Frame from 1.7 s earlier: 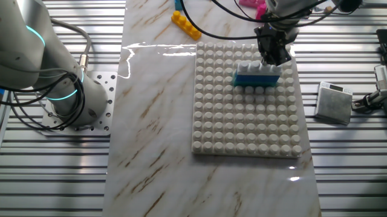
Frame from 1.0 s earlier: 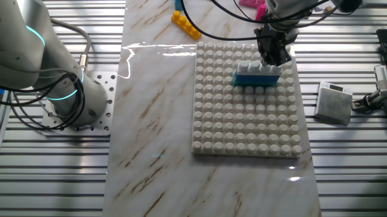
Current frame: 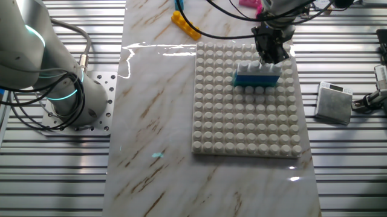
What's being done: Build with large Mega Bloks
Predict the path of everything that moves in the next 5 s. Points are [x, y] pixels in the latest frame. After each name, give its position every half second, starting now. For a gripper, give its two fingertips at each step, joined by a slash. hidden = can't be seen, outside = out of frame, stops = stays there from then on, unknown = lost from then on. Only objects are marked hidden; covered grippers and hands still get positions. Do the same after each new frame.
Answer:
gripper: [262, 62]/[262, 62] [261, 63]/[261, 63] [266, 63]/[266, 63] [267, 64]/[267, 64] [267, 64]/[267, 64] [262, 62]/[262, 62] [259, 58]/[259, 58] [251, 60]/[251, 60] [250, 65]/[250, 65] stops

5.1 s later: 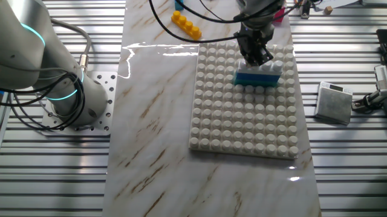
gripper: [249, 64]/[249, 64] [251, 54]/[251, 54] [259, 41]/[259, 41] [263, 31]/[263, 31] [261, 27]/[261, 27] [260, 24]/[263, 29] [259, 24]/[263, 29] [259, 14]/[262, 18] [257, 5]/[259, 10] stops

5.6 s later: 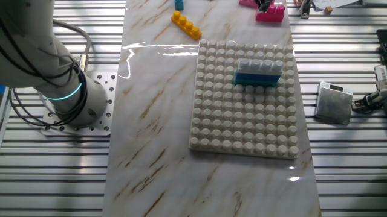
magenta three-stud block: [270, 13] [270, 13] [270, 13] [270, 13] [270, 13] [270, 13] [265, 11] [260, 10] [254, 10] [247, 11] [247, 11]
gripper: [256, 2]/[260, 12] [259, 1]/[263, 10] [262, 3]/[265, 11] [263, 4]/[266, 13] [264, 7]/[267, 16] [264, 8]/[267, 14] [263, 4]/[266, 10] [255, 4]/[259, 10] [248, 2]/[251, 8] stops

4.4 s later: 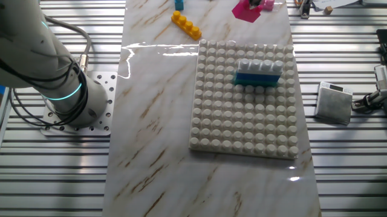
magenta three-stud block: [247, 11] [247, 11] [247, 11] [247, 12] [249, 15] [251, 23] [254, 31] [255, 34] [258, 34] [261, 33] [261, 36]
gripper: [247, 3]/[250, 8] [247, 3]/[251, 8] [247, 2]/[250, 7] [247, 2]/[250, 7] [250, 6]/[253, 11] [250, 18]/[253, 23] [253, 23]/[257, 28] [254, 26]/[258, 31] [258, 24]/[261, 29] [260, 24]/[264, 29] [260, 27]/[264, 32]

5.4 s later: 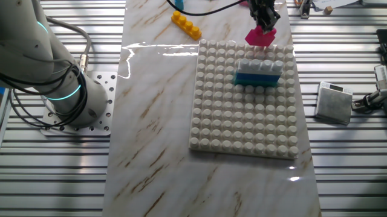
magenta three-stud block: [261, 36] [258, 36] [258, 37] [258, 36] [264, 42] [265, 44] [266, 46] [266, 47] [265, 50] [261, 53] [260, 53]
gripper: [259, 27]/[264, 32] [258, 28]/[262, 32] [258, 28]/[262, 33] [260, 28]/[263, 33] [263, 32]/[266, 37] [264, 35]/[267, 40] [265, 36]/[268, 42] [266, 38]/[269, 43] stops

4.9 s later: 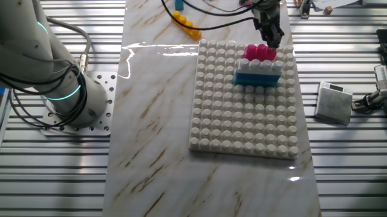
gripper: [264, 37]/[270, 46] [264, 36]/[269, 46] [264, 36]/[268, 47] [264, 34]/[268, 50] [266, 35]/[269, 52] [266, 38]/[268, 49] [265, 38]/[268, 49] [267, 38]/[268, 49] [270, 42]/[271, 53] [268, 42]/[268, 53] [263, 44]/[264, 54]

